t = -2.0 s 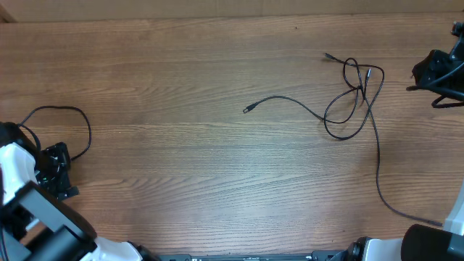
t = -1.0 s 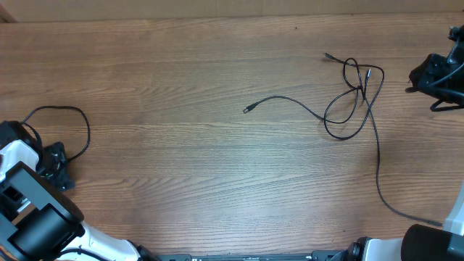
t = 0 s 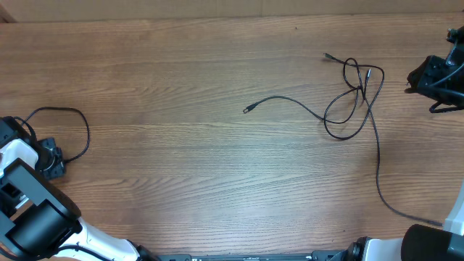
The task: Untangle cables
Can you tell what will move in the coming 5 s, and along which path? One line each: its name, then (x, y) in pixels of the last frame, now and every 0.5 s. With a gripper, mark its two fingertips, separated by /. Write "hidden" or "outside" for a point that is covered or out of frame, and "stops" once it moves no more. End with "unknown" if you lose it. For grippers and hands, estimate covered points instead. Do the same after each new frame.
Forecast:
black cable with white USB plug: (55, 133) (64, 102) (161, 71) (239, 67) (242, 70) (244, 75) (245, 76) (245, 76) (246, 73) stops
thin black cable with small plugs: (352, 136) (352, 136) (352, 136) (352, 136) (352, 136) (352, 136) (351, 136) (352, 133) (367, 113) (373, 107) (364, 123)
black cable with silver plug: (355, 94) (355, 94) (355, 94) (355, 94) (355, 94) (355, 94) (352, 95) (354, 87) (379, 68) (389, 61) (376, 71)
robot's left gripper: (59, 163)/(59, 162) (97, 91)/(97, 90) (231, 53)/(232, 53) (247, 58)/(247, 58) (237, 66)/(257, 57) (233, 87)/(254, 80) (232, 95)/(254, 89) (229, 99)/(252, 93) (242, 104)/(262, 99) (254, 106)/(274, 103) (276, 91)/(292, 98)
robot's right gripper: (411, 78)/(422, 82) (410, 78)/(421, 83) (410, 78)/(421, 83) (402, 79)/(414, 84) (388, 78)/(414, 89) (360, 95)/(382, 105) (345, 81)/(362, 85) (363, 61)/(363, 61) outside outside (435, 11)/(435, 11)

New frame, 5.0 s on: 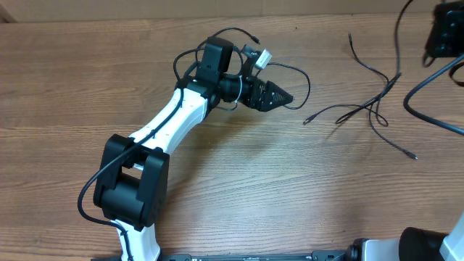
black cable with white USB plug: (246, 71) (246, 71) (246, 71) (246, 71) (246, 71) (246, 71) (242, 64) stops
thin black cable with small plugs: (364, 123) (354, 128) (337, 130) (337, 130) (337, 130) (324, 119) (259, 61) (228, 48) (211, 58) (200, 97) (201, 108)
black cable with silver plug: (376, 71) (362, 70) (360, 70) (360, 74) (361, 75) (362, 78) (362, 59) (370, 59) (382, 71) (397, 104) (402, 122)
robot's left gripper: (276, 91)/(292, 98) (295, 78)/(311, 96) (319, 105)/(332, 127) (281, 112)/(302, 128) (288, 125)/(307, 140) (280, 110)/(280, 110) (175, 9)/(175, 9) (149, 18)/(149, 18) (149, 34)/(149, 34) (149, 40)/(149, 40) (156, 43)/(156, 43)
robot's right gripper: (435, 11)/(435, 11) (380, 33)/(380, 33) (373, 33)/(373, 33) (382, 38)/(382, 38) (383, 39)/(383, 39) (384, 43)/(384, 43) (415, 44)/(415, 44) outside outside outside outside

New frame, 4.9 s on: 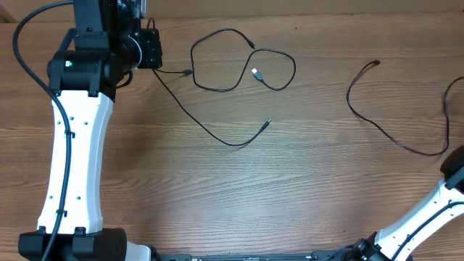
thin black cable with small plugs: (201, 107) (201, 109) (201, 113) (202, 115) (202, 116) (202, 116) (202, 117) stops
black cable with silver plug: (402, 120) (399, 129) (399, 129) (399, 129) (399, 129) (397, 122) (388, 86) (402, 74) (439, 82) (445, 86) (449, 88)
robot's left gripper: (156, 43)/(156, 43) (157, 49)/(157, 49) (157, 59)/(158, 59) (157, 62)/(158, 62) (157, 63)/(158, 63) (159, 63)/(159, 63) (160, 63)/(161, 63) (161, 65)/(161, 65) (161, 65)/(161, 65) (165, 65)/(165, 65) (166, 67)/(166, 67)
robot's right gripper: outside outside outside (422, 152)/(421, 190) (416, 154)/(410, 188) (414, 157)/(414, 164) (410, 87)/(410, 87) (459, 31)/(459, 31) outside (462, 56)/outside outside

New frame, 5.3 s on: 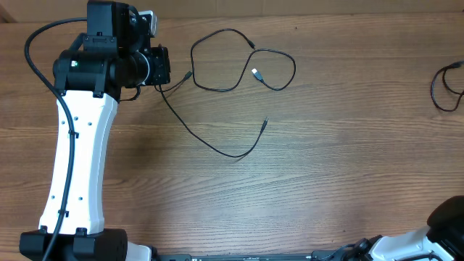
thin black cable with small plugs: (204, 119) (204, 119) (204, 119) (203, 117) (188, 117) (192, 113) (196, 110) (199, 109) stops
black cable with silver plug: (449, 88) (427, 75) (408, 64) (412, 64) stops
robot's left gripper: (166, 67)/(166, 67) (166, 67)/(166, 67) (166, 70)/(166, 70) (163, 64)/(163, 64) (150, 71)/(150, 71) (171, 84)/(171, 84) (191, 86)/(191, 86) (188, 83)/(188, 83) (193, 84)/(193, 84) (190, 75)/(190, 75) (193, 75)/(193, 75)
robot's right gripper: outside outside (391, 44)/(409, 65) (445, 29)/outside (300, 66)/(318, 62) (198, 116)/(202, 89) (203, 118)/(197, 87) (210, 106)/(203, 72) (211, 104)/(202, 69) (214, 108)/(199, 73) (209, 102)/(200, 66)

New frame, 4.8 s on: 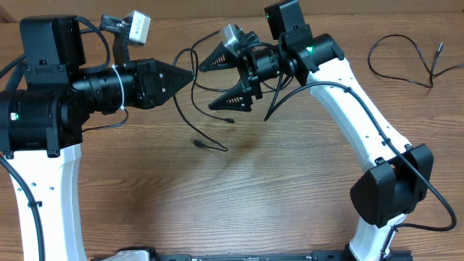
thin black cable with small plugs: (201, 105) (198, 108) (193, 111) (178, 113) (180, 122) (186, 116) (208, 97) (284, 90) (429, 105) (448, 152) (444, 158)
robot's left gripper: (191, 75)/(191, 75) (194, 76)/(194, 76) (169, 68)/(169, 68) (159, 54)/(159, 54) (167, 51)/(168, 51) (146, 53)/(181, 43) (151, 8)/(186, 12) (172, 15)/(201, 32) (180, 20)/(207, 42) (185, 22)/(212, 44) (185, 23)/(212, 45)
robot's right gripper: (211, 105)/(200, 70) (202, 109)/(189, 72) (196, 117)/(182, 83) (182, 137)/(164, 103) (166, 127)/(166, 127) (170, 123)/(169, 123) (198, 89)/(198, 89) (275, 43)/(275, 43) outside outside outside

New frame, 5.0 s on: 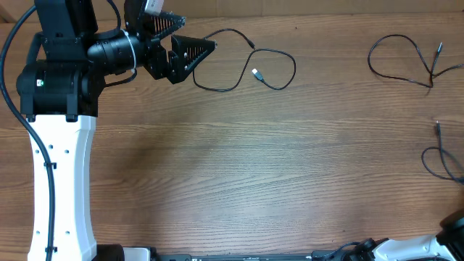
thin black cable with small plugs: (444, 158) (444, 155) (444, 153) (445, 152) stops
robot's left gripper: (185, 23)/(212, 45) (183, 24)/(211, 45) (182, 35)/(210, 52) (176, 38)/(207, 53) (144, 47)/(184, 53) (160, 56)/(192, 54) (162, 62)/(191, 55) (171, 56)/(199, 51) (180, 62)/(197, 58) (195, 58)/(204, 56) (208, 59)/(208, 59)
robot's right gripper: outside outside outside (444, 79)/(454, 110) (284, 79)/(306, 91) (272, 68)/(297, 77) (245, 86)/(272, 82) (256, 83)/(284, 76) (258, 82)/(284, 75) (260, 79)/(271, 76) (262, 80)/(262, 80)

